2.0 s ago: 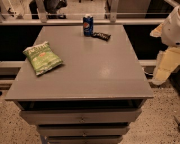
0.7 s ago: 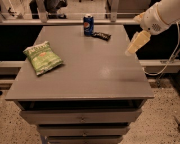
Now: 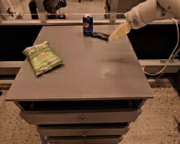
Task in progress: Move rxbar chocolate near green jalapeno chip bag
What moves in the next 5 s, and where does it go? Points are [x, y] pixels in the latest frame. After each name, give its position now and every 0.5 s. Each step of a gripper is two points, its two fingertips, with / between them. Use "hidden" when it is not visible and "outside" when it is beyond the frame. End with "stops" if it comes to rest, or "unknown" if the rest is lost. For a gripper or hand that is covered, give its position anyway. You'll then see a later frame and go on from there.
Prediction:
black rxbar chocolate bar: [101, 36] [101, 36] [101, 36] [101, 36] [101, 36] [101, 36] [101, 36] [101, 37] [101, 38] [101, 39] [102, 41]
white robot gripper with yellow fingers: [110, 39]/[125, 15] [106, 39]/[121, 17] [102, 39]/[118, 20] [99, 38]/[115, 23] [98, 39]/[113, 25] [97, 39]/[112, 27] [100, 37]/[104, 33] [101, 37]/[103, 34] [103, 35]/[103, 33] stops

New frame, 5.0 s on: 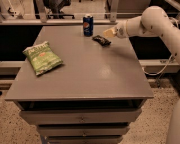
black rxbar chocolate bar: [102, 41] [102, 41] [102, 41] [102, 41] [102, 41] [102, 41] [102, 41] [101, 41] [98, 42] [95, 41] [89, 42]
white robot gripper with yellow fingers: [104, 35]/[104, 33] [103, 35]/[104, 33] [103, 37]/[103, 35] [99, 40]/[105, 34] [94, 44]/[111, 30] [94, 46]/[111, 33] [94, 47]/[110, 35] [96, 44]/[104, 37] [96, 43]/[101, 38] [94, 42]/[98, 37] [88, 44]/[92, 39]

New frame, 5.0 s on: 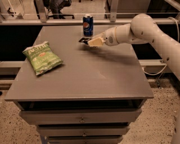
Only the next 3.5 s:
black rxbar chocolate bar: [89, 42] [82, 51] [76, 57] [73, 59] [69, 61] [72, 63] stops
white robot gripper with yellow fingers: [88, 44]/[92, 39] [82, 52]/[85, 46] [75, 58]/[78, 52] [72, 60]/[75, 54] [69, 63]/[72, 55] [70, 63]/[77, 51] [75, 62]/[88, 41] [83, 55]/[96, 34]

